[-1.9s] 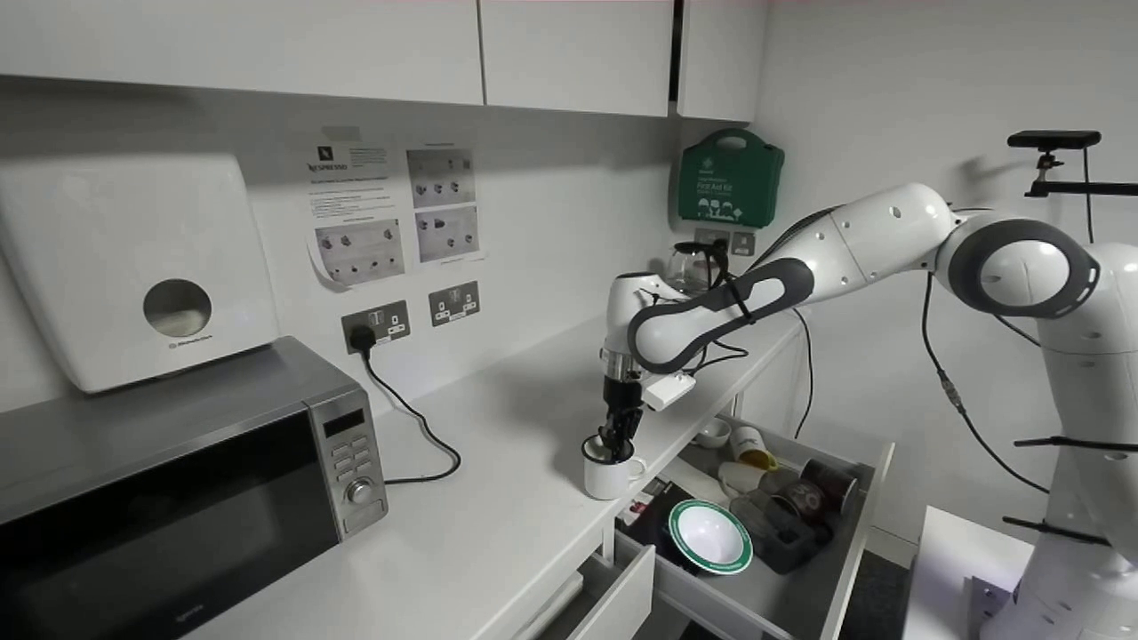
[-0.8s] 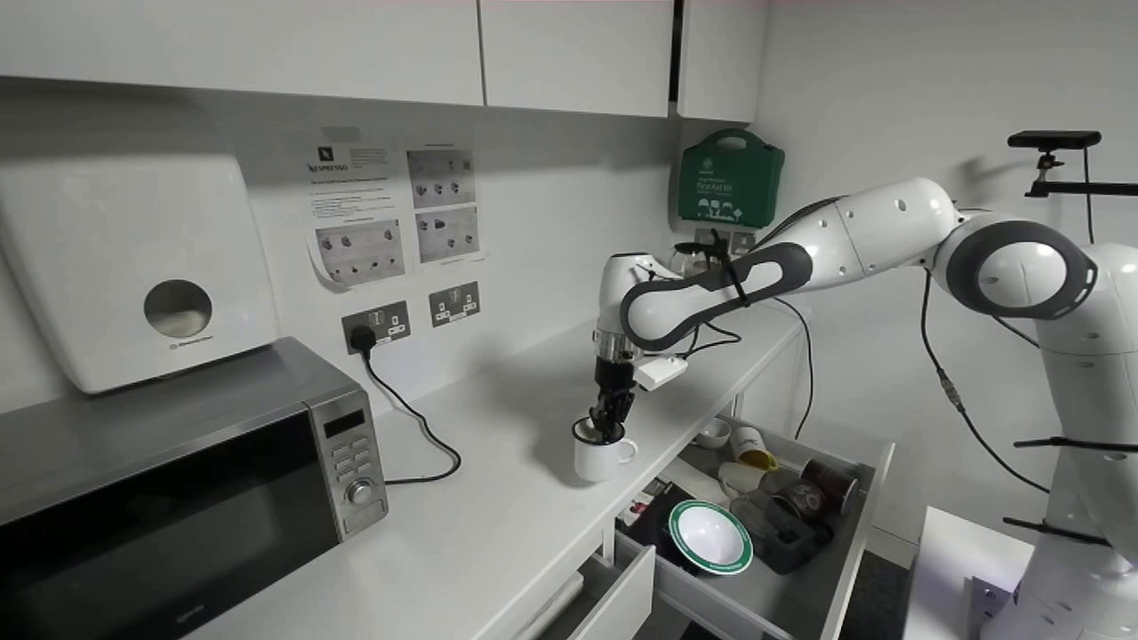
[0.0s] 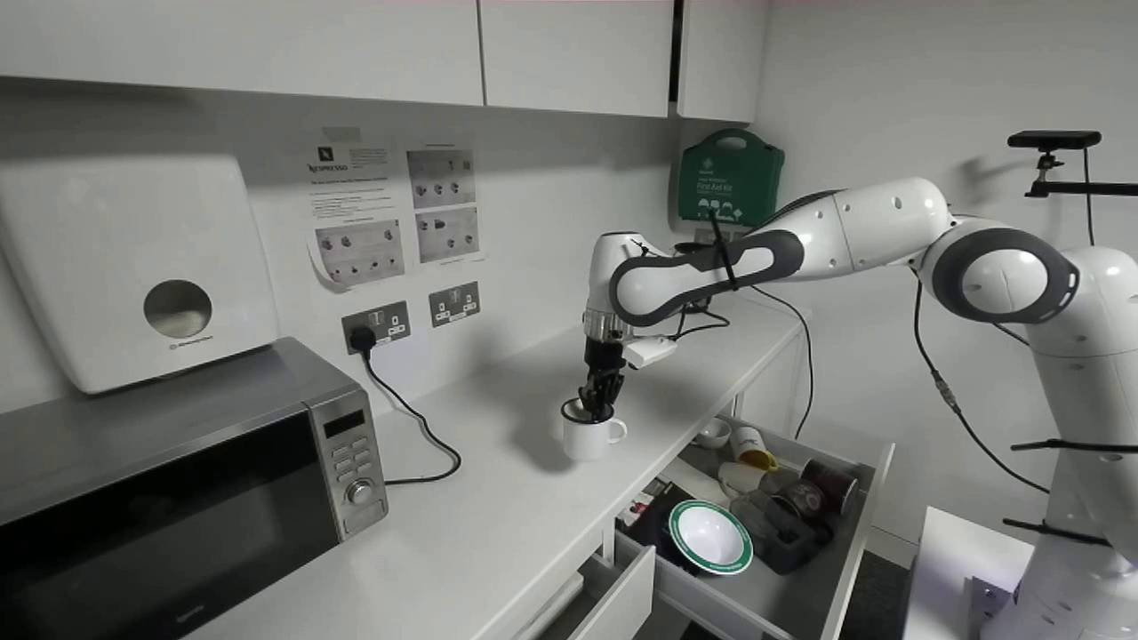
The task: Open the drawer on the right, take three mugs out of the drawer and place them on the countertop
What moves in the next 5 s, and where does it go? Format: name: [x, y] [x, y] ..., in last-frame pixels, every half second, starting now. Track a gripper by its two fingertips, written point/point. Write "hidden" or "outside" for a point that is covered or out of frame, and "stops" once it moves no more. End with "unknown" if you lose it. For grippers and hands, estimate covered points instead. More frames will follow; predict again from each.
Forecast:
white mug with dark rim: [589, 428] [581, 435] [577, 444] [578, 453] stops
gripper: [598, 429]/[597, 430] [591, 432]/[589, 433] [588, 442]/[587, 443] [590, 454]/[589, 455] [591, 454]/[588, 456] [598, 447]/[580, 457] [597, 423]/[573, 436] [604, 379]/[580, 390] [638, 383]/[623, 399] [678, 425]/[673, 446] [717, 459]/[716, 481]

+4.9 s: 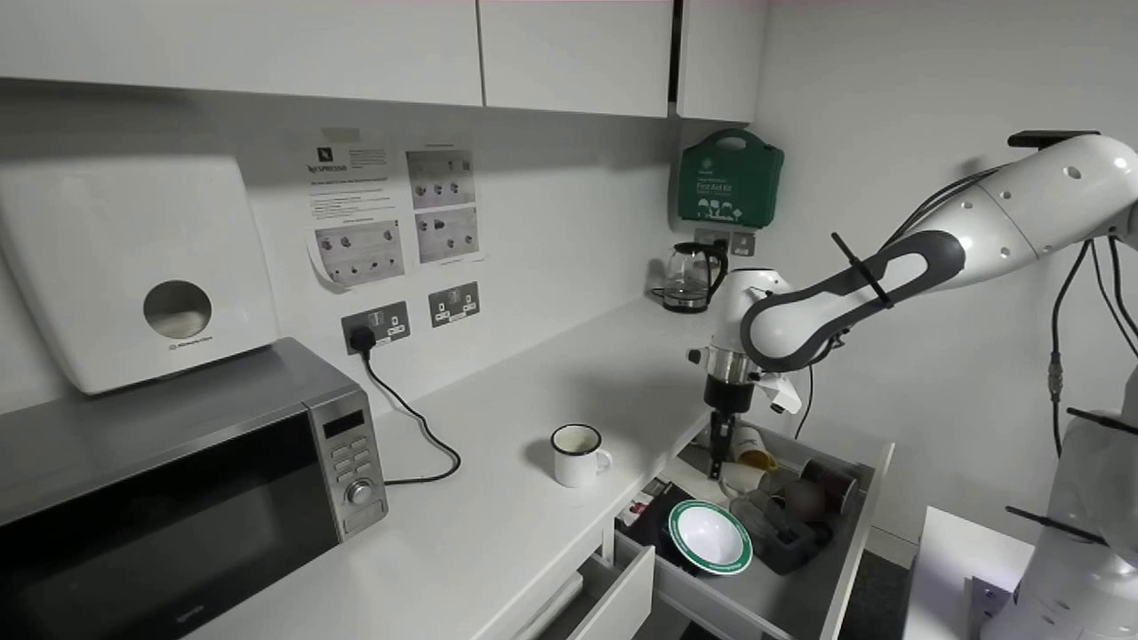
gripper: [713, 457]/[713, 479] [717, 458]/[717, 480] [717, 458]/[717, 480] [719, 461]/[718, 483] [722, 455]/[719, 474] [731, 452]/[727, 470] [743, 453]/[738, 469] [745, 446]/[741, 466] [742, 431]/[735, 456] [749, 423]/[741, 452] [755, 420]/[749, 451]

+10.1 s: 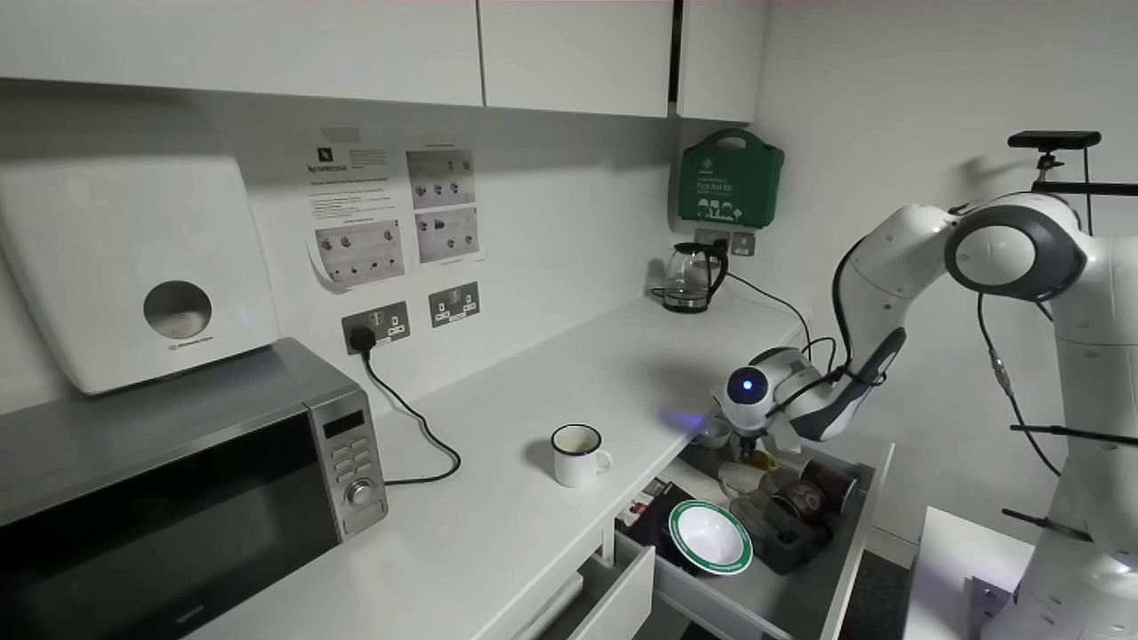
gripper: [748, 421]/[746, 456] [750, 422]/[749, 457] [751, 423]/[751, 458] [749, 427]/[751, 462] [749, 422]/[751, 457] [747, 419]/[750, 453] [746, 417]/[749, 452] [745, 419]/[747, 453] [746, 427]/[748, 451] [747, 429]/[747, 435] [751, 428]/[751, 432]

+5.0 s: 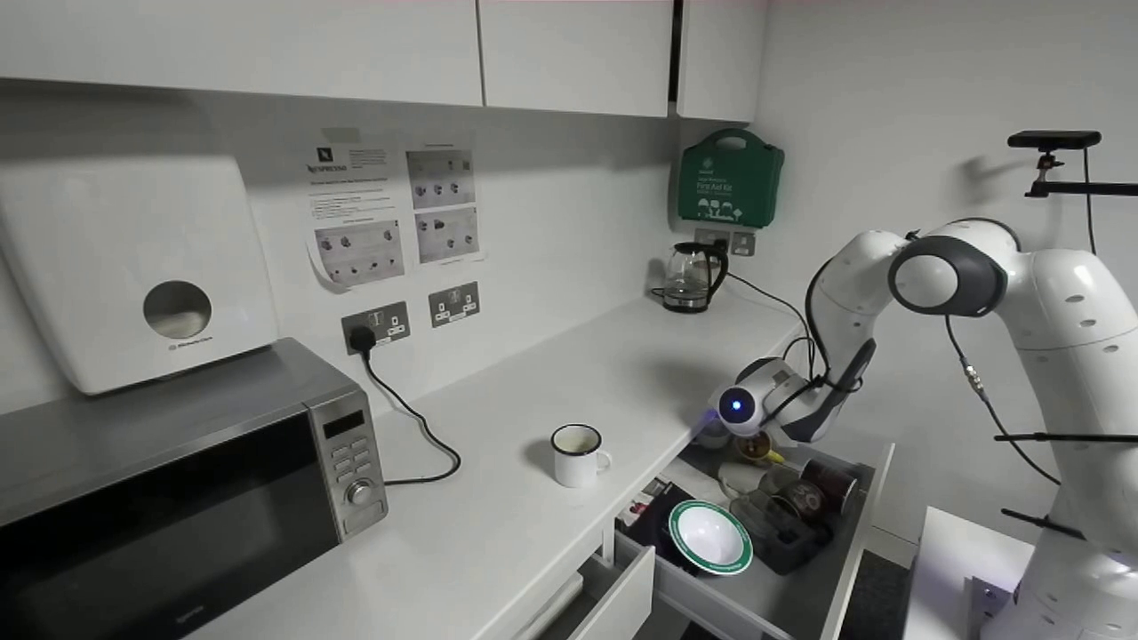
white mug with yellow handle: [752, 444] [755, 438] [757, 431] [760, 427] [763, 427] [763, 427] [756, 428] [743, 427] [731, 425] [717, 417] [702, 412]
gripper: [751, 428]/[751, 432] [755, 425]/[755, 430] [759, 417]/[758, 421] [765, 413]/[764, 417] [769, 415]/[767, 419] [771, 415]/[769, 419] [763, 417]/[761, 420] [751, 419]/[749, 422] [740, 410]/[737, 414] [726, 401]/[723, 404] [712, 399]/[709, 402]

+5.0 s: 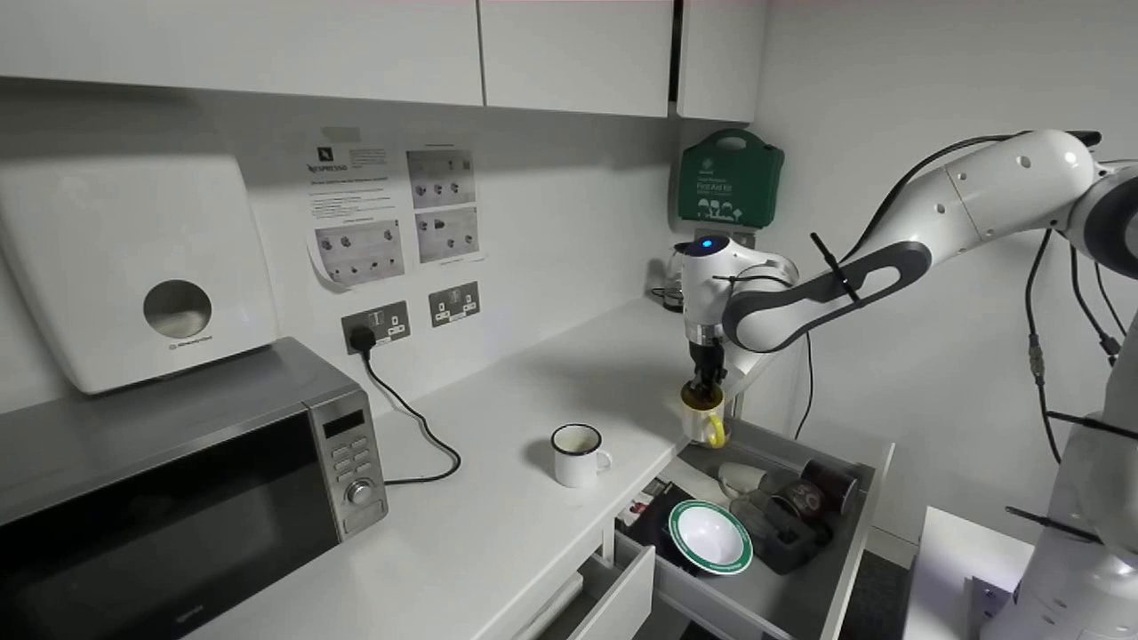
white mug with yellow handle: [702, 412] [679, 408] [662, 402] [653, 399] [654, 403] [654, 418] [650, 434] [641, 418] [632, 397] [625, 387] [619, 392]
gripper: [712, 399]/[709, 402] [690, 395]/[687, 399] [674, 391]/[670, 393] [665, 390]/[662, 393] [665, 394]/[662, 396] [667, 407]/[664, 410] [663, 422]/[660, 425] [654, 412]/[651, 415] [641, 381]/[638, 384] [630, 375]/[628, 378] [624, 378]/[623, 381]

